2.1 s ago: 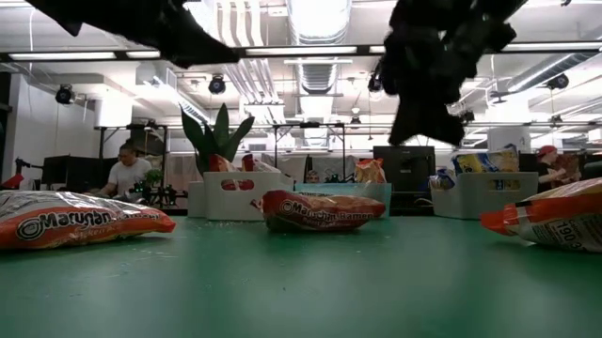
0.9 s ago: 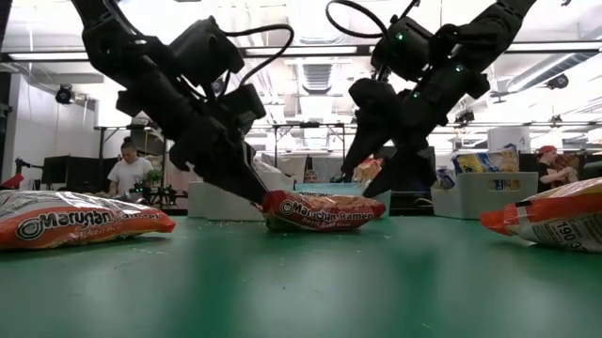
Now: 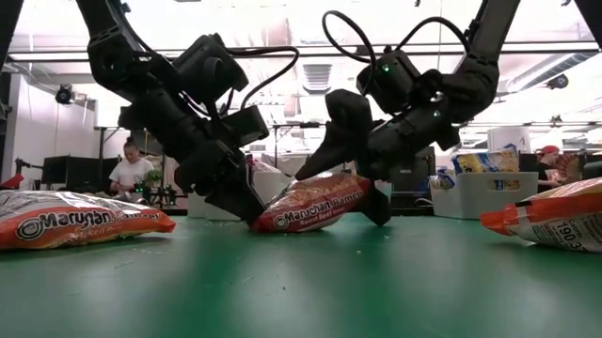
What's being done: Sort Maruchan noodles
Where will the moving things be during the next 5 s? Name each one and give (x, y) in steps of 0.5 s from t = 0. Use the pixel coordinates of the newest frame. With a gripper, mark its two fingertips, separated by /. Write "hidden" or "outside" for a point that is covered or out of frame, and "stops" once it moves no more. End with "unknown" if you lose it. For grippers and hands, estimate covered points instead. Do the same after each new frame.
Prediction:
red beef ramen packet: (312, 203) (302, 179) (291, 154) (278, 119) (293, 96) (298, 131) (275, 143) (278, 161) (272, 179) stops
robot's left gripper: (264, 232)/(263, 232) (259, 217)/(258, 218) (241, 135)/(239, 135) (211, 44)/(210, 43) (198, 40)/(198, 40) (195, 34)/(195, 33) (194, 34)/(194, 34) (195, 35)/(195, 34) (195, 35)/(195, 35) (201, 46)/(201, 45) (214, 84)/(213, 79)
robot's right gripper: (300, 180)/(312, 212) (302, 188)/(307, 203) (297, 170)/(299, 178) (277, 104)/(278, 111) (293, 89)/(296, 89) (299, 126)/(300, 124) (279, 139)/(280, 137) (281, 154)/(282, 151) (279, 149)/(281, 144) (286, 94)/(286, 95) (304, 98)/(304, 98)

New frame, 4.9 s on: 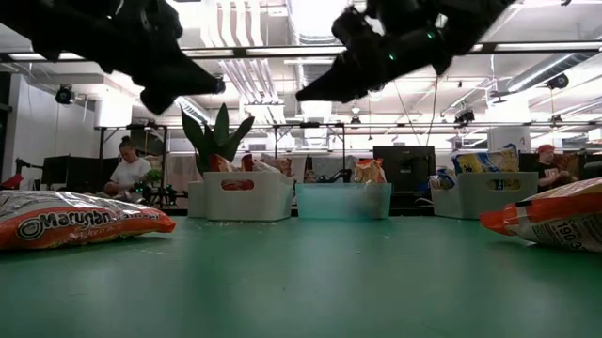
orange chicken ramen packet: (68, 220) (68, 220) (68, 220) (68, 220) (68, 220) (68, 220) (70, 219) (110, 166) (151, 112) (179, 68) (189, 49)
robot's left gripper: (214, 86)/(213, 83) (132, 133)/(131, 128) (108, 144)/(112, 138) (111, 158)/(132, 153) (108, 161)/(130, 156) (113, 171)/(134, 171) (111, 208)/(131, 212) (127, 218)/(136, 221) (190, 127)/(190, 127) (202, 7)/(202, 7) outside
robot's right gripper: (298, 95)/(298, 95) (315, 61)/(315, 61) (342, 5)/(342, 5) (343, 9)/(342, 9) (343, 13)/(343, 13) (343, 15)/(343, 15) (343, 15)/(343, 15) (343, 15)/(343, 15) (344, 19)/(343, 20) outside (321, 35)/(316, 41)

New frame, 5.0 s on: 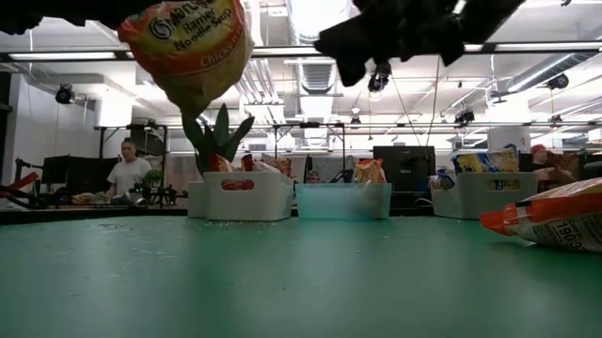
orange chicken ramen packet: (189, 49) (189, 58) (194, 63) (207, 62) (229, 80) (251, 98) (274, 115) (313, 149) (335, 174) (334, 185) (334, 185)
robot's left gripper: outside (200, 7)/(200, 7) (207, 16)/(207, 16) (218, 11)/(218, 11) (224, 7)/(223, 5) (216, 1)/outside (197, 6)/outside (197, 20)/(192, 13) (197, 21)/(192, 14) (197, 22)/(192, 14) (196, 29)/(192, 19)
robot's right gripper: (321, 35)/(316, 41) (270, 12)/(257, 28) (257, 19)/(236, 35) (245, 20)/(225, 32) (239, 27)/(232, 31) (244, 27)/(242, 31) (275, 92)/(276, 95) (329, 122)/(330, 122) (331, 165)/(332, 165) (322, 169)/(326, 169) (327, 129)/(332, 133)

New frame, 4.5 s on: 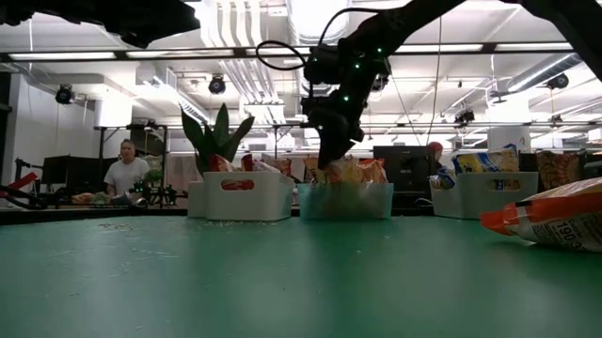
orange chicken ramen packet: (563, 217) (563, 217) (563, 217) (537, 215) (502, 214) (428, 214) (387, 213) (353, 213) (321, 214) stops
robot's left gripper: (197, 22)/(192, 14) (196, 29)/(192, 19) (185, 73)/(180, 60) (187, 63)/(183, 47) (190, 54)/(185, 37) (190, 54)/(185, 37) (190, 54)/(185, 36) (190, 52)/(186, 34) (203, 63)/(197, 45) (218, 93)/(213, 76) (237, 104)/(234, 86)
robot's right gripper: (322, 169)/(326, 169) (327, 129)/(332, 133) (359, 91)/(357, 99) outside (409, 139)/(409, 139) (489, 177)/(489, 177) (356, 138)/(356, 138) (427, 201)/(427, 201) (349, 182)/(349, 182) (348, 157)/(348, 157) (343, 156)/(343, 156)

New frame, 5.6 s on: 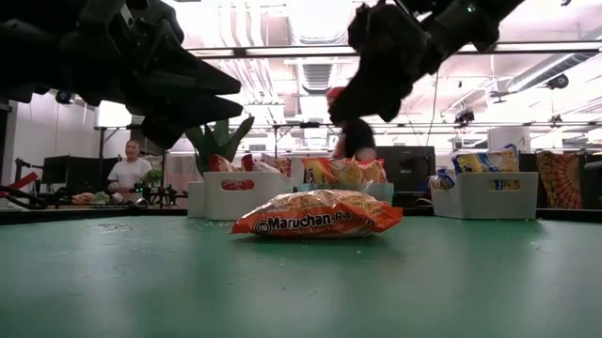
robot's left gripper: (238, 108)/(235, 89) (238, 108)/(235, 89) (228, 115)/(222, 93) (262, 145)/(259, 126) (281, 131)/(282, 110) (281, 137)/(280, 120) (278, 146)/(278, 131) (263, 180)/(262, 173) (257, 204)/(256, 202) (257, 231)/(258, 232) (259, 228)/(259, 228)
robot's right gripper: (331, 111)/(332, 117) (309, 69)/(311, 75) (386, 143)/(388, 147) (407, 177)/(410, 181) (409, 179)/(412, 183) (407, 174)/(422, 194) (396, 167)/(416, 194) (375, 171)/(397, 200) (345, 186)/(366, 217) (320, 185)/(338, 216) (310, 183)/(320, 201)

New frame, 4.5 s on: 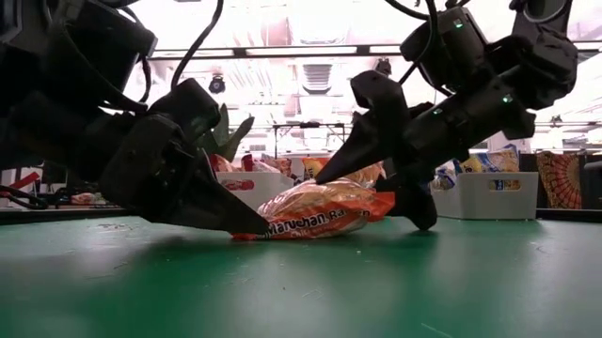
orange chicken ramen packet: (317, 209) (315, 205) (312, 201) (311, 184) (310, 168) (312, 139) (323, 61) (336, 89) (344, 130) (344, 150) (343, 168)
robot's left gripper: (257, 231)/(258, 232) (259, 228)/(259, 228) (254, 200)/(253, 197) (218, 125)/(208, 109) (213, 81)/(201, 61) (213, 87)/(201, 67) (213, 41)/(201, 18) (209, 12)/outside (199, 8)/outside (197, 20)/(198, 14) (197, 31)/(197, 25)
robot's right gripper: (320, 185)/(338, 216) (310, 183)/(320, 201) (312, 182)/(315, 188) (309, 162)/(309, 164) (306, 132)/(306, 134) (306, 129)/(306, 131) (320, 32)/(321, 34) (342, 59)/(342, 59) (335, 124)/(335, 123) (330, 151)/(330, 151) (332, 170)/(332, 170)

